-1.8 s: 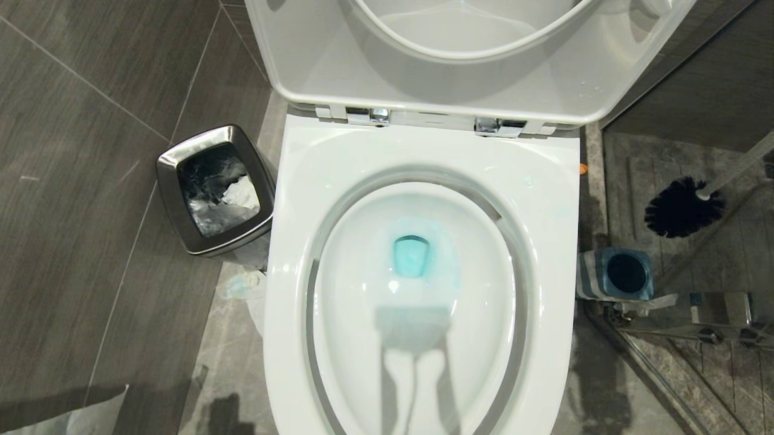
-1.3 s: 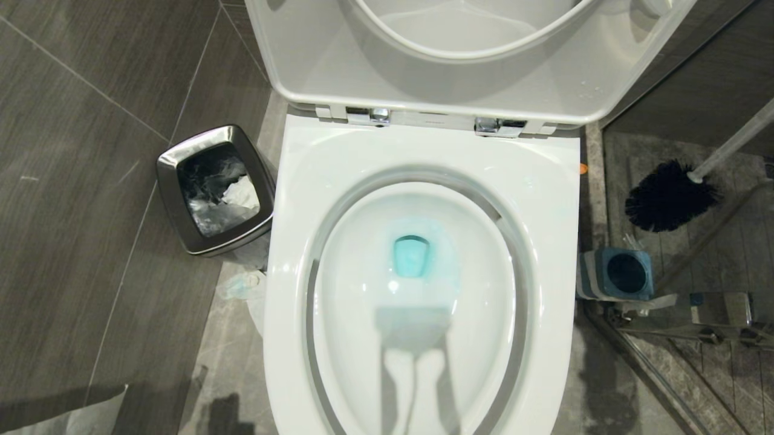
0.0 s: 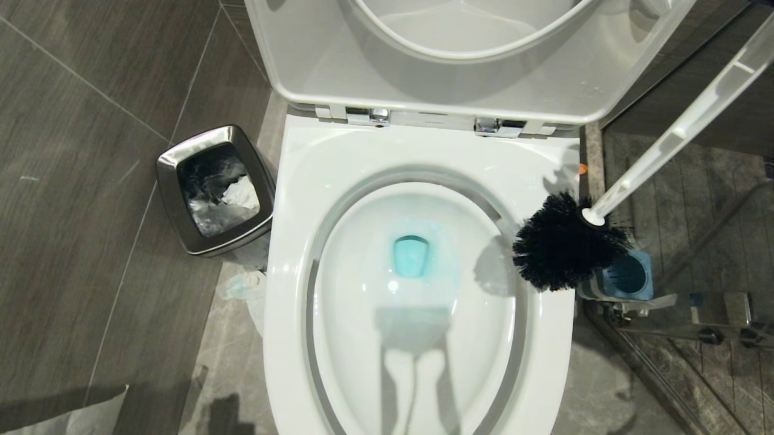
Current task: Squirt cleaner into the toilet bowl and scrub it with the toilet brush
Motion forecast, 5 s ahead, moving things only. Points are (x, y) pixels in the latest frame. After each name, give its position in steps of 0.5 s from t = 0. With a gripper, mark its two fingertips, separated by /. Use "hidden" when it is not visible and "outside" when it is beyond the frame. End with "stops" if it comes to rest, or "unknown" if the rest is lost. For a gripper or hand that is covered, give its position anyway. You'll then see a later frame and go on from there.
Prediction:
toilet brush with white handle and black bristles: (623, 188) (581, 173) (555, 155) (542, 153) (521, 160) (491, 157) (458, 162) (445, 193) (420, 233) (410, 243) (404, 248)
robot's right gripper: outside outside outside outside (559, 7)/(568, 5) (498, 64)/(509, 62) (457, 120)/(466, 119) (439, 172)/(448, 171) (419, 209)/(426, 208) (404, 232)/(409, 232) (402, 230)/(408, 229)

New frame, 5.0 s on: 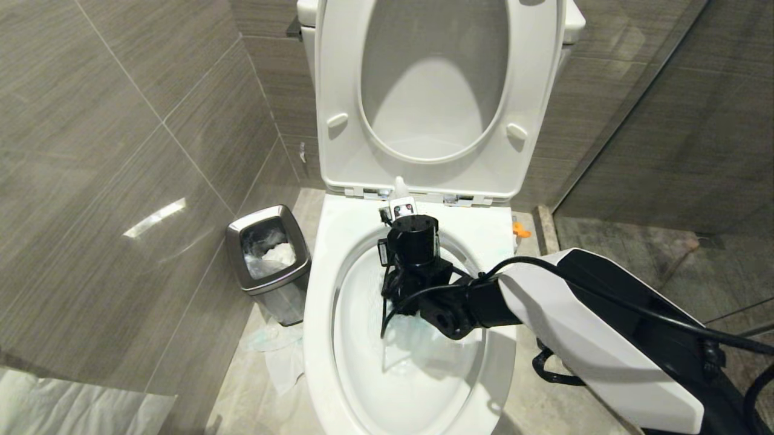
toilet brush with white handle and black bristles: (404, 248) (410, 231) (417, 214) (419, 212) (412, 244) (411, 243) (421, 209) (408, 175) (401, 186) (402, 216) (401, 242)
robot's right gripper: (402, 230)/(408, 229) (399, 199)/(405, 198) (425, 166)/(433, 165) (417, 187)/(424, 187) (413, 230)/(418, 230) (416, 219)/(421, 218) (420, 190)/(426, 189) (409, 147)/(418, 146) (380, 156)/(389, 154) (397, 193)/(404, 191) (394, 228)/(400, 226)

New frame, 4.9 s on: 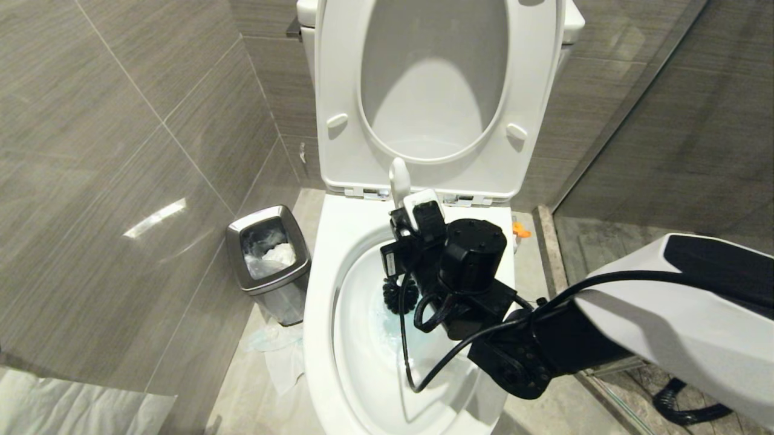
toilet brush with white handle and black bristles: (400, 240) (403, 246) (410, 231) (427, 163) (435, 128) (418, 179) (401, 231) (393, 249) (391, 261) (387, 229) (429, 156)
robot's right gripper: (394, 219)/(400, 217) (401, 231)/(407, 229) (404, 223)/(410, 221) (422, 143)/(431, 141) (433, 105)/(442, 103) (403, 165)/(411, 163) (387, 229)/(394, 227) (384, 223)/(390, 221) (383, 236)/(388, 234) (381, 206)/(388, 204) (413, 119)/(424, 116)

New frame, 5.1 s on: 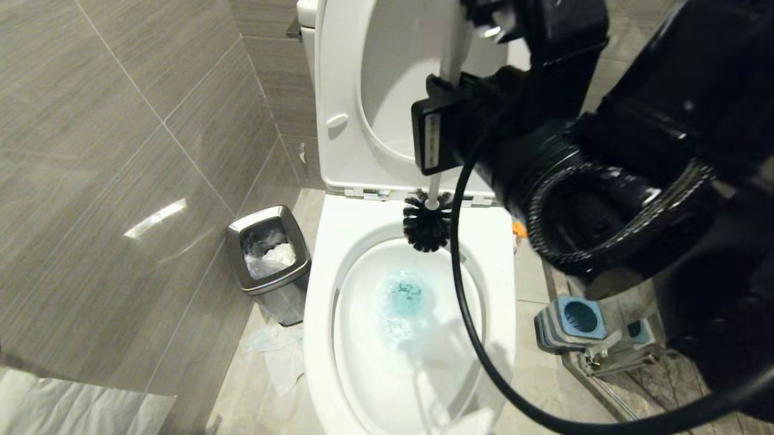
toilet brush with white handle and black bristles: (441, 135) (457, 133) (448, 168) (484, 161) (560, 159) (613, 151) (654, 155) (677, 180) (688, 217) (665, 243) (643, 265)
robot's right gripper: (433, 81)/(444, 79) (458, 52)/(470, 50) (449, 79)/(460, 79) (498, 60)/(511, 60) (589, 60)/(601, 60) (638, 72)/(650, 72) (678, 89)/(690, 90) (698, 134)/(709, 134) (709, 183)/(718, 184) (676, 205)/(684, 206) (650, 241)/(658, 242)

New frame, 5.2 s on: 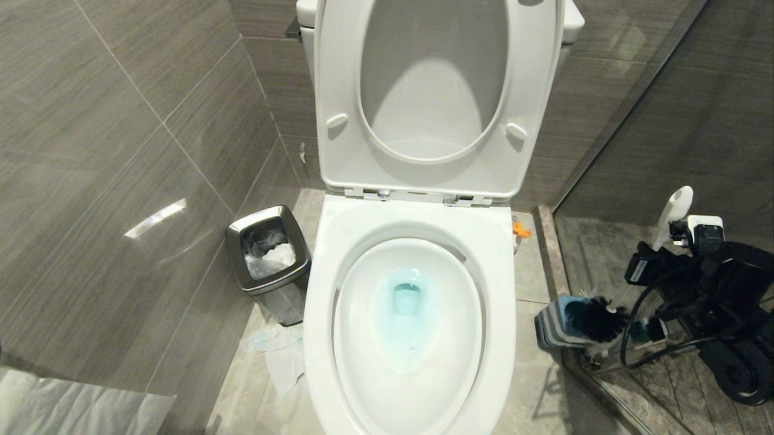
toilet brush with white handle and black bristles: (631, 271) (622, 271) (616, 272) (611, 276) (606, 279) (603, 280) (602, 279) (601, 276) (601, 275) (603, 280) (606, 286)
robot's right gripper: (644, 245)/(651, 246) (634, 242)/(641, 243) (626, 246)/(633, 247) (619, 247)/(625, 248) (612, 255)/(618, 255) (610, 259)/(615, 259) (609, 256)/(614, 257) (608, 252)/(614, 252) (608, 252)/(614, 252) (608, 251)/(614, 251) (597, 248)/(626, 251)

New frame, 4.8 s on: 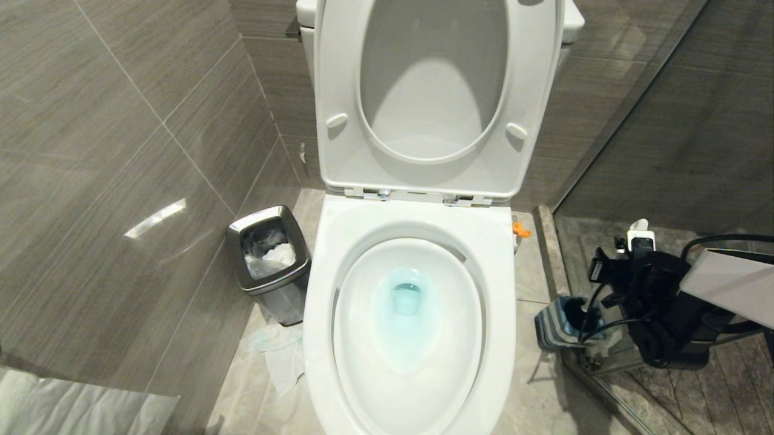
robot's right gripper: (601, 250)/(621, 252) (595, 249)/(633, 254) (590, 258)/(635, 262) (598, 267)/(648, 270) (616, 270)/(674, 274) (639, 262)/(706, 265) (682, 242)/(722, 244) (748, 240)/(749, 240) outside outside outside

